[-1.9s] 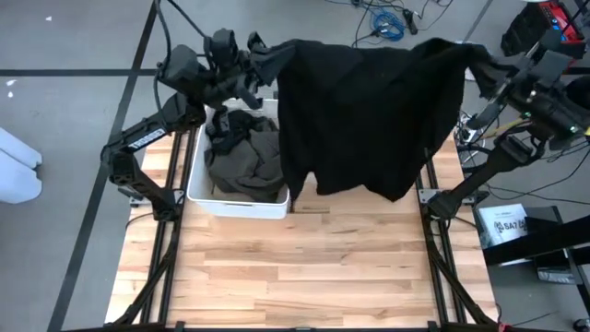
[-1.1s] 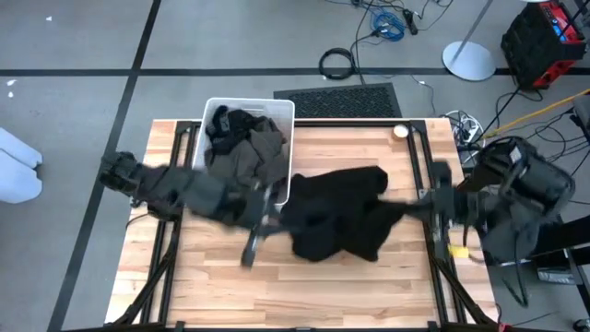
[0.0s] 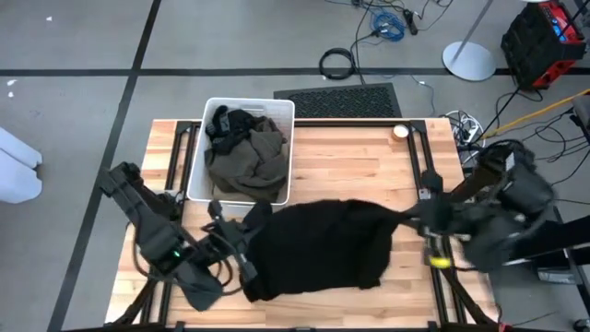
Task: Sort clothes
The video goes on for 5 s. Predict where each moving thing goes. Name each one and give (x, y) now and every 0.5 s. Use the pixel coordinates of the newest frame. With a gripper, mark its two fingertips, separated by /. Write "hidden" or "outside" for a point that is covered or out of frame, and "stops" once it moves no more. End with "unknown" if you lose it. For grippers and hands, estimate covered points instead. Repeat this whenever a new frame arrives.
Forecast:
black shirt: (319, 249) (315, 255) (312, 259) (311, 259) (311, 259) (311, 259) (311, 259) (311, 259) (311, 261) (317, 259) (324, 256)
robot's left gripper: (265, 224)/(265, 224) (270, 240)/(270, 241) (263, 260)/(263, 261) (252, 270)/(254, 279) (246, 244)/(249, 254) (251, 237)/(254, 247) (253, 233)/(256, 244) stops
robot's right gripper: (390, 220)/(390, 220) (373, 230)/(373, 230) (369, 269)/(369, 269) (369, 273)/(371, 268) (365, 270)/(371, 258) (367, 261)/(371, 250) (370, 237)/(378, 225) (360, 242)/(371, 226) (368, 247)/(372, 239) (388, 236)/(389, 235) (357, 245)/(358, 244)

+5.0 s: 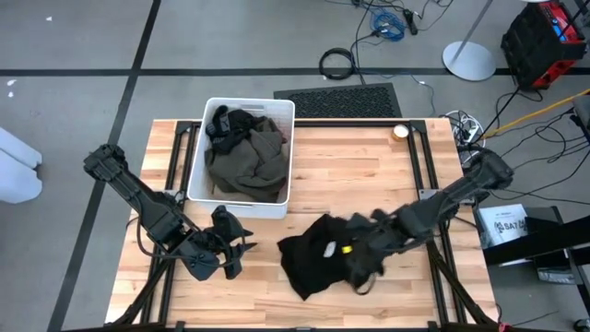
black shirt: (324, 256) (310, 255) stops
robot's left gripper: (254, 233)/(257, 244) (254, 235)/(257, 245) (254, 235)/(256, 245) (254, 235)/(257, 245) (271, 251)/(273, 262) (306, 238)/(309, 248) (290, 250)/(292, 260) (275, 257)/(277, 266) (277, 246)/(281, 255) (277, 237)/(285, 252) (275, 236)/(285, 253)
robot's right gripper: (357, 245)/(358, 244) (306, 251)/(307, 249) (296, 260)/(301, 250) (292, 258)/(296, 245) (323, 247)/(327, 231) (333, 246)/(337, 231) (336, 244)/(340, 230) (336, 242)/(341, 228) stops

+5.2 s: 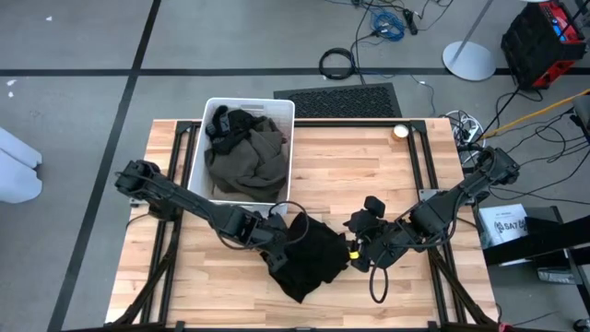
robot's left gripper: (274, 235)/(284, 252) (273, 238)/(283, 255) (269, 237)/(279, 253) (275, 239)/(286, 253) (276, 254)/(285, 269) (278, 262)/(279, 264) (286, 261)/(286, 263) (285, 255)/(286, 258) (274, 255)/(276, 266) (276, 258)/(275, 276) (274, 266)/(272, 278)

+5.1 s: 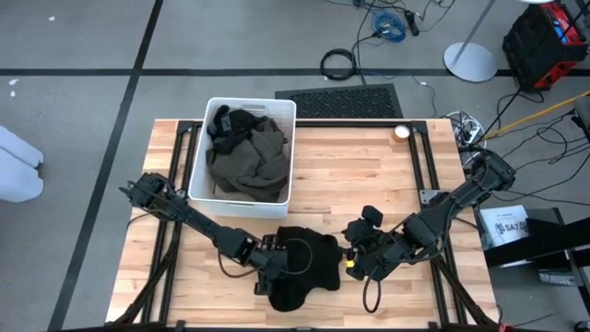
black shirt: (301, 266) (289, 270) (286, 264) (284, 233) (257, 161) (236, 119) (254, 150) stops
robot's left gripper: (273, 269)/(272, 277) (268, 271)/(267, 277) (274, 269)/(273, 276) (275, 244)/(274, 251) (242, 161)/(246, 169) (222, 117)/(227, 124) (250, 141)/(254, 147) (246, 154)/(249, 158) (247, 172)/(249, 177) (240, 157)/(250, 172) (239, 128)/(248, 147)

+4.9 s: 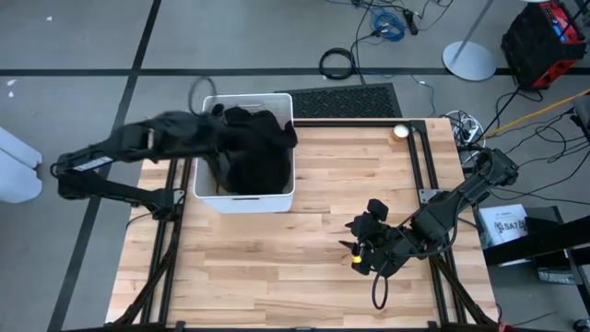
black shirt: (256, 151) (256, 152) (254, 154) (252, 156) (251, 157) (250, 158) (250, 158) (250, 158) (250, 158) (254, 159) (272, 165)
white plastic basket: (246, 153) (246, 153) (246, 153) (245, 153) (245, 153) (245, 153) (245, 153) (245, 153) (245, 153) (250, 154) (270, 159)
robot's left gripper: (240, 137)/(249, 155) (245, 118)/(257, 136) (264, 135)/(276, 150) (256, 154)/(268, 168) (264, 162)/(273, 176) (254, 145)/(263, 162) (248, 150)/(253, 170) (189, 111)/(209, 117) (179, 116)/(198, 118) (186, 126)/(204, 129) (211, 133)/(228, 138)
robot's right gripper: (340, 241)/(346, 226) (340, 241)/(346, 226) (341, 241)/(346, 227) (339, 240)/(344, 226) (337, 239)/(343, 225) (336, 233)/(342, 219) (347, 215)/(349, 199) (336, 183)/(342, 170) stops

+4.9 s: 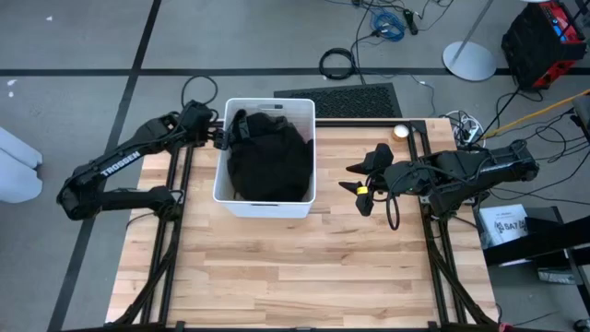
black shirt: (270, 164) (282, 167) (293, 169) (302, 172) stops
white plastic basket: (267, 159) (279, 161) (290, 163) (299, 165) stops
robot's left gripper: (206, 132)/(222, 136) (231, 146)/(246, 153) (232, 148)/(247, 158) (233, 148)/(242, 163) (233, 159)/(237, 174) (228, 162)/(230, 178) (221, 163)/(222, 179) (229, 172)/(230, 187) (234, 185)/(231, 202) (238, 191)/(236, 208) (238, 190)/(236, 208)
robot's right gripper: (340, 183)/(346, 170) (342, 184)/(348, 171) (346, 183)/(352, 171) (367, 189)/(371, 176) (365, 206)/(365, 197) (372, 190)/(372, 184) (373, 186)/(374, 180) (368, 192)/(368, 187) (366, 202)/(366, 196) (365, 208)/(364, 202) (364, 210)/(363, 202)

